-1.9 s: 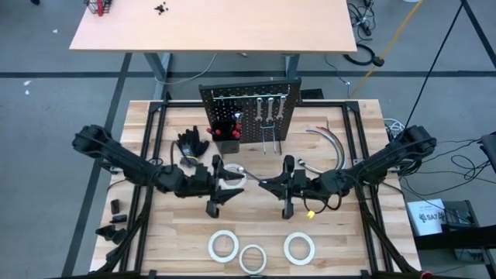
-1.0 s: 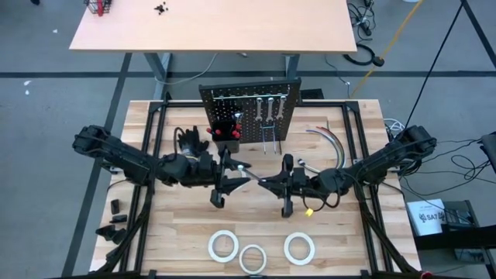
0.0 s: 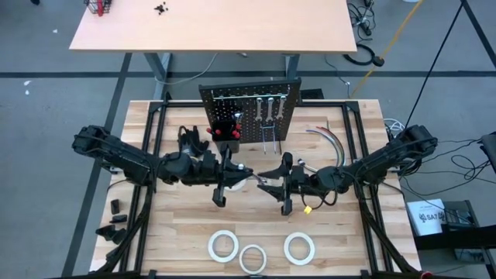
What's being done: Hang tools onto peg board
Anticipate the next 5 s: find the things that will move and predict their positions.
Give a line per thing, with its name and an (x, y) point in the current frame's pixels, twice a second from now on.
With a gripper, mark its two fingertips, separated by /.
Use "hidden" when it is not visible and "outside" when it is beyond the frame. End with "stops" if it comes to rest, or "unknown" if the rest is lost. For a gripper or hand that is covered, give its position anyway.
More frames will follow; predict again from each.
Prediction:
silver wrench: (252, 174) (243, 177) (255, 177) (256, 170) (256, 168) (258, 147) (253, 130) (251, 120) (250, 117) stops
robot's left gripper: (253, 172)/(253, 172) (244, 173)/(244, 173) (257, 175)/(257, 175) (259, 167)/(259, 168) (260, 165)/(260, 166) (238, 155)/(239, 162) (225, 158)/(225, 166) stops
robot's right gripper: (257, 185)/(258, 175) (261, 191)/(261, 177) (258, 191)/(258, 177) (258, 187)/(258, 178) (258, 179)/(258, 178) (257, 162)/(257, 162) (254, 140)/(254, 140) (248, 133)/(249, 132) (248, 131)/(249, 131) (249, 130)/(250, 128) (248, 136)/(251, 132)

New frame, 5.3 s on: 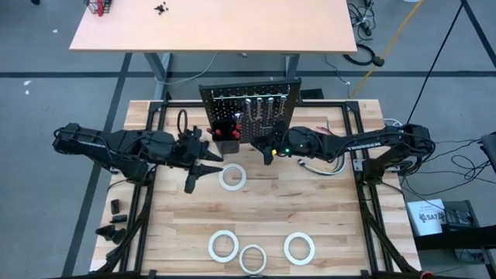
white tape roll: (233, 177) (233, 177) (233, 177) (233, 177) (233, 177) (233, 177) (232, 177) (233, 185) (236, 191) (242, 179) (241, 175)
robot's left gripper: (224, 160)/(223, 168) (220, 184)/(219, 192) (222, 200)/(220, 207) (229, 195)/(227, 202) (231, 184)/(231, 191) (231, 183)/(231, 189) (231, 183)/(230, 190) (233, 196)/(232, 200) (237, 202)/(236, 206) (245, 190)/(244, 194) (245, 183)/(244, 186)
robot's right gripper: (250, 142)/(253, 139) (254, 163)/(256, 158) (266, 204)/(266, 198) (273, 220)/(273, 213) (282, 230)/(280, 223) (284, 230)/(282, 222) (275, 221)/(275, 214) (275, 213)/(276, 206) (283, 204)/(285, 198) (273, 200)/(274, 198) (269, 185)/(269, 181)

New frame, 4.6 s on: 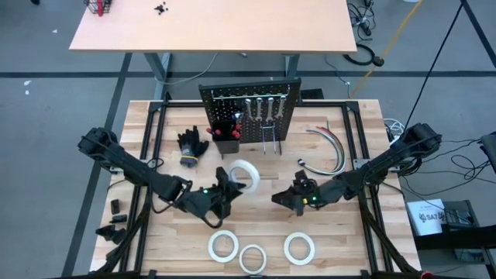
white tape roll: (243, 177) (241, 174) (240, 174) (239, 174) (248, 169) (260, 166) (272, 167) (270, 150) (268, 139) stops
robot's left gripper: (246, 187)/(245, 190) (245, 183)/(244, 186) (244, 182)/(244, 185) (244, 182)/(244, 186) (243, 181)/(244, 188) (226, 179)/(227, 185) (218, 171)/(220, 177) (220, 173)/(222, 179) stops
robot's right gripper: (271, 199)/(272, 197) (266, 184)/(267, 179) (256, 175)/(260, 168) (249, 179)/(252, 173) (252, 176)/(253, 174) (280, 181)/(281, 177) (281, 171)/(281, 167) (277, 152)/(277, 148) (277, 138)/(278, 135) (278, 134)/(282, 125) (271, 141)/(272, 137)

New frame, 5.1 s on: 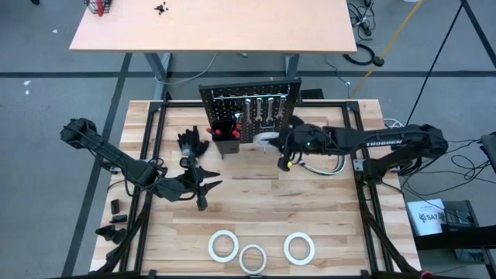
robot's left gripper: (221, 175)/(223, 181) (221, 175)/(222, 181) (221, 175)/(222, 181) (221, 179)/(222, 186) (216, 225)/(214, 232) (226, 233)/(224, 240) (232, 232)/(230, 239) (231, 233)/(229, 239) (230, 230)/(227, 238) stops
robot's right gripper: (268, 142)/(269, 141) (264, 142)/(264, 142) (267, 131)/(267, 131) (264, 144)/(264, 144) (262, 195)/(262, 195) (271, 214)/(271, 214) (274, 215)/(274, 215) (273, 212)/(273, 212) (272, 209)/(272, 209) stops

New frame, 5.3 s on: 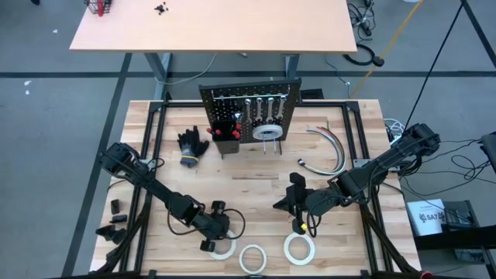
white tape roll: (221, 243) (227, 217) (233, 191) (238, 175) (242, 172) (250, 166) (261, 159) (271, 151) (270, 143) stops
robot's left gripper: (226, 228)/(224, 234) (226, 195)/(227, 198) (232, 165)/(234, 169) (235, 158)/(236, 161) (236, 160)/(237, 163) (228, 158)/(233, 168) (222, 161)/(226, 170) stops
robot's right gripper: (273, 207)/(273, 207) (269, 186)/(269, 186) (258, 176)/(263, 169) (248, 175)/(255, 168) (246, 175)/(249, 172) (255, 170)/(257, 168) (276, 169)/(276, 165) (277, 153)/(277, 150) (275, 146)/(277, 138) (274, 144)/(277, 136) (268, 150)/(269, 144)

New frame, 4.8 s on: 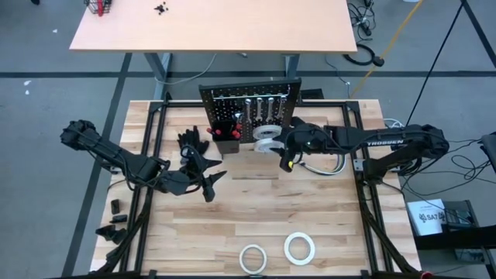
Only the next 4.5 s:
white tape roll: (268, 146) (268, 146) (267, 139) stops
robot's left gripper: (223, 162)/(227, 171) (222, 162)/(227, 171) (222, 162)/(227, 171) (223, 165)/(227, 174) (226, 176)/(228, 186) (226, 198)/(225, 209) (226, 202)/(225, 212) (234, 194)/(235, 204) (235, 192)/(236, 202) (239, 191)/(241, 199)
robot's right gripper: (270, 148)/(272, 140) (267, 147)/(267, 147) (266, 136)/(266, 136) (267, 136)/(267, 136) (270, 189)/(270, 189) (293, 239)/(293, 239) (308, 229)/(309, 229) (306, 238)/(313, 232) (304, 241)/(312, 235) (305, 239)/(307, 237)

